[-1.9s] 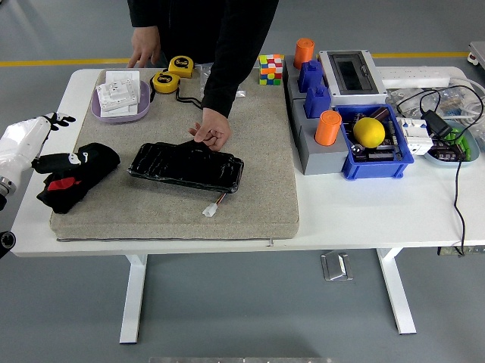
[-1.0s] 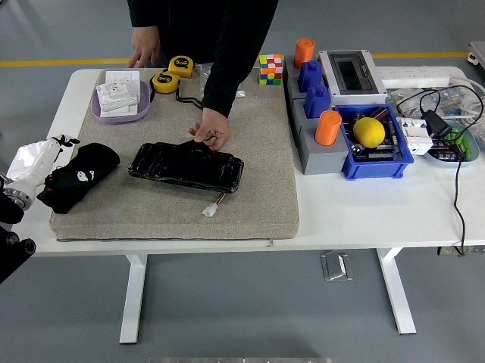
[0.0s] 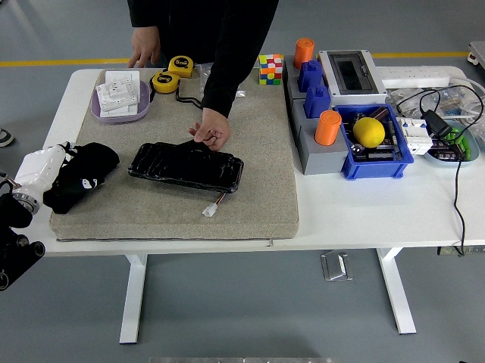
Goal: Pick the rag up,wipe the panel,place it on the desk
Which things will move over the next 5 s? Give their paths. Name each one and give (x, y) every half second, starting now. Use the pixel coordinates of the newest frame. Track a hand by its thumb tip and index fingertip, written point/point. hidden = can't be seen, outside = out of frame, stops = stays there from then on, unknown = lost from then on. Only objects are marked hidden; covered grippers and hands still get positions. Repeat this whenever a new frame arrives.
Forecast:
black rag with red patch: (80, 176) (83, 178) (84, 178) (77, 171) (89, 143) (108, 149) (133, 155) (157, 161) (174, 166) (191, 170) (207, 175)
white five-fingered robot hand: (102, 183)/(81, 150) (101, 185)/(83, 153) (101, 182)/(84, 153) (94, 174)/(78, 146) (107, 146)/(87, 117) (127, 152)/(109, 123) (150, 160)/(136, 130) (174, 166)/(163, 135) (191, 172)/(182, 139) (208, 178)/(201, 143) (224, 183)/(218, 148)

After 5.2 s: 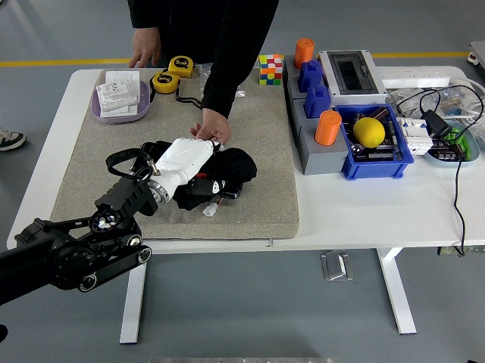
black rag with red patch: (213, 177) (208, 173) (184, 167) (160, 162) (127, 158) (115, 157) (136, 157) (167, 164) (197, 172) (211, 178) (221, 181)
white five-fingered robot hand: (230, 185)/(224, 150) (224, 181)/(217, 146) (200, 173)/(192, 140) (176, 169)/(165, 137) (144, 163)/(130, 132) (133, 161)/(117, 131) (153, 163)/(140, 132) (184, 170)/(173, 138) (214, 180)/(206, 145) (227, 188)/(222, 151) (236, 191)/(230, 155)

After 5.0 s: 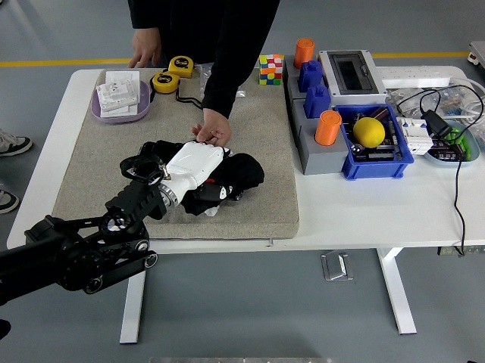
black rag with red patch: (221, 181) (218, 180) (208, 175) (193, 170) (176, 164) (164, 161) (147, 160) (135, 157) (128, 156) (135, 153) (150, 156)
white five-fingered robot hand: (236, 191)/(230, 155) (234, 189)/(228, 153) (224, 184)/(219, 148) (209, 178)/(202, 143) (192, 172)/(183, 138) (179, 168)/(169, 136) (163, 166)/(151, 134) (151, 163)/(138, 132) (146, 161)/(132, 130) (152, 159)/(139, 127) (166, 161)/(155, 129)
human hand on the right: (199, 141)/(193, 132) (198, 141)/(193, 132) (197, 141)/(192, 132) (197, 141)/(192, 132) (196, 141)/(191, 132) (196, 141)/(191, 132) (192, 141)/(188, 135) (192, 143)/(189, 138) stops

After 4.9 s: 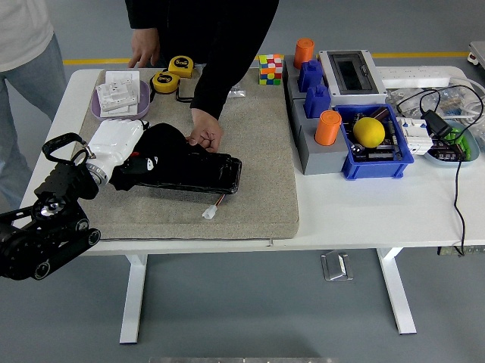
black rag with red patch: (146, 155) (167, 160) (189, 167) (204, 172) (211, 174) (204, 171) (185, 165) (164, 161) (145, 158) (124, 156) (107, 157)
white five-fingered robot hand: (162, 160)/(150, 129) (183, 167)/(173, 133) (204, 174)/(198, 141) (220, 180)/(214, 145) (226, 183)/(221, 147) (219, 178)/(213, 143) (200, 172)/(193, 138) (179, 167)/(169, 134) (161, 164)/(150, 131) (140, 160)/(127, 129) (123, 161)/(108, 130)

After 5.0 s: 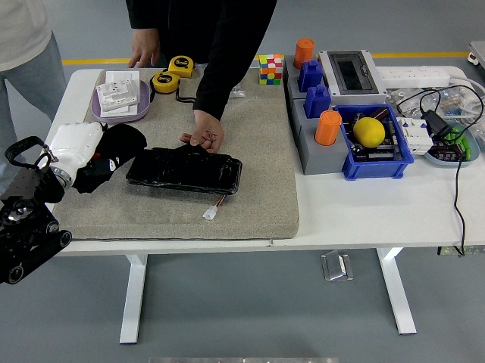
black rag with red patch: (107, 157) (88, 154) (79, 167) (78, 173) (84, 175) (85, 175) stops
white five-fingered robot hand: (123, 161)/(108, 130) (104, 157)/(87, 127) (95, 170)/(78, 141) (94, 176)/(76, 147) (100, 177)/(81, 148) (102, 178)/(83, 147) (105, 178)/(85, 146) (104, 175)/(83, 145) (111, 169)/(90, 141) (106, 144)/(82, 119) (102, 125)/(73, 99)

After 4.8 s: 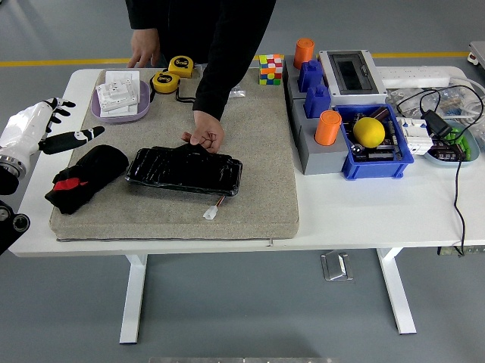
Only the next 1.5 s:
white five-fingered robot hand: (104, 129)/(75, 105) (99, 119)/(70, 91) (102, 111)/(72, 80) (102, 111)/(73, 80)

